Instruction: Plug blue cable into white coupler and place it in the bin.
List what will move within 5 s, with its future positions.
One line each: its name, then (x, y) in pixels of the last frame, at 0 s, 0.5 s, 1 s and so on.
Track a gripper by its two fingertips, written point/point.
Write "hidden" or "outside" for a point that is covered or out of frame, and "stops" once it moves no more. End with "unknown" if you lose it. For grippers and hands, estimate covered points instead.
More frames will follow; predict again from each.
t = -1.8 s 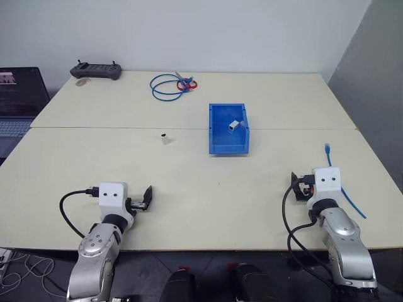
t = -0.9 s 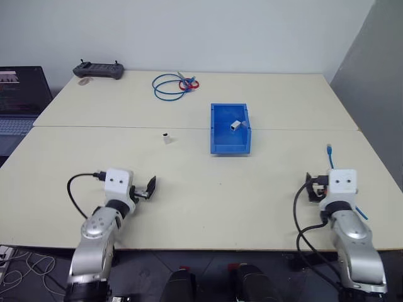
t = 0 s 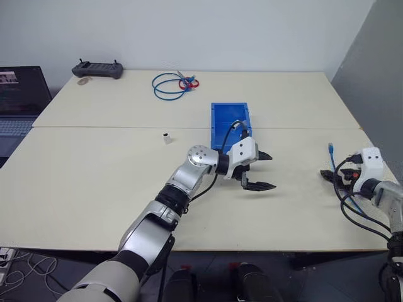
short blue ethernet cable: (343, 184) (341, 184) (315, 181) (256, 185) (220, 187) (220, 187) (220, 187) (215, 188) (259, 143) (271, 144) (275, 157)
white cable coupler: (166, 138) (166, 138) (159, 139) (162, 139) (164, 138) (163, 138) (162, 138) (157, 141) (159, 138) (162, 137) (165, 137)
left gripper: (273, 159)/(276, 187) (267, 159)/(272, 187) (232, 143)/(239, 172) (174, 187)/(196, 202) (145, 207)/(172, 217) (166, 193)/(178, 208) (188, 178)/(183, 198) (178, 186)/(176, 193) (215, 167)/(215, 170) (232, 173)/(232, 176) (241, 184)/(241, 186)
right gripper: (320, 171)/(342, 169) (326, 172)/(329, 170) (302, 171)/(304, 169) (248, 185)/(249, 178) (221, 197)/(221, 185) (241, 201)/(248, 186) (261, 206)/(275, 187) (261, 205)/(275, 186) (246, 200)/(256, 185) (237, 188)/(243, 179) (233, 176)/(236, 172)

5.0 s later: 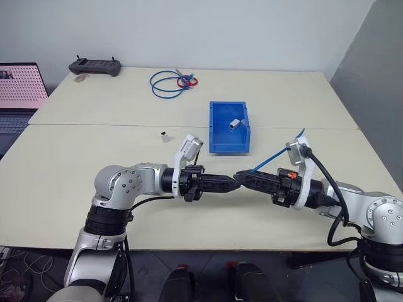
short blue ethernet cable: (275, 157) (277, 155) (280, 153) (286, 143) (289, 139) (291, 140) (293, 140) (271, 131) (265, 141) (262, 145) (259, 147)
white cable coupler: (165, 137) (165, 137) (166, 137) (168, 137) hidden hidden hidden (234, 192) stops
left gripper: (241, 184)/(241, 186) (220, 173)/(225, 179) (199, 163)/(209, 172) (162, 147)/(188, 148) (153, 141)/(181, 137) (157, 138)/(177, 136) (161, 138)/(170, 137) (218, 179)/(224, 188) (232, 189)/(237, 200) stops
right gripper: (233, 176)/(236, 172) (239, 174)/(241, 171) (244, 172)/(246, 169) (249, 163)/(250, 160) (250, 161)/(252, 159) (252, 163)/(254, 160) (254, 164)/(256, 161) (233, 167)/(235, 163) (234, 183)/(236, 178) (234, 188)/(235, 183) (232, 189)/(233, 184)

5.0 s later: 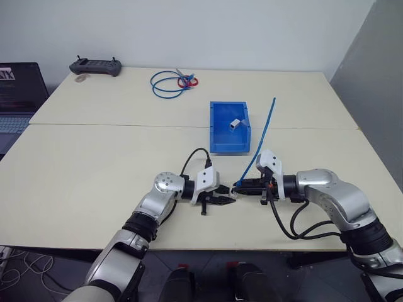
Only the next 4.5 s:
short blue ethernet cable: (259, 147) (256, 147) (252, 148) (253, 148) (253, 148) (251, 148) (249, 148) (242, 150) stops
white cable coupler: (233, 194) (232, 195) (230, 196) (230, 196) (229, 197) (228, 197) (228, 198) (227, 198) stops
left gripper: (231, 189)/(236, 201) (230, 190)/(235, 201) (229, 191)/(234, 201) (228, 192)/(233, 203) (227, 193)/(232, 204) (227, 193)/(232, 204) (227, 193)/(231, 204) (226, 193)/(231, 204) (224, 194)/(229, 204) (221, 192)/(224, 207)
right gripper: (232, 189)/(233, 184) (229, 191)/(230, 186) (226, 193)/(227, 187) (228, 192)/(229, 186) (227, 193)/(228, 187) (226, 193)/(227, 187) (225, 194)/(226, 187) (224, 196)/(225, 190) (222, 196)/(223, 190) (222, 193)/(223, 187)

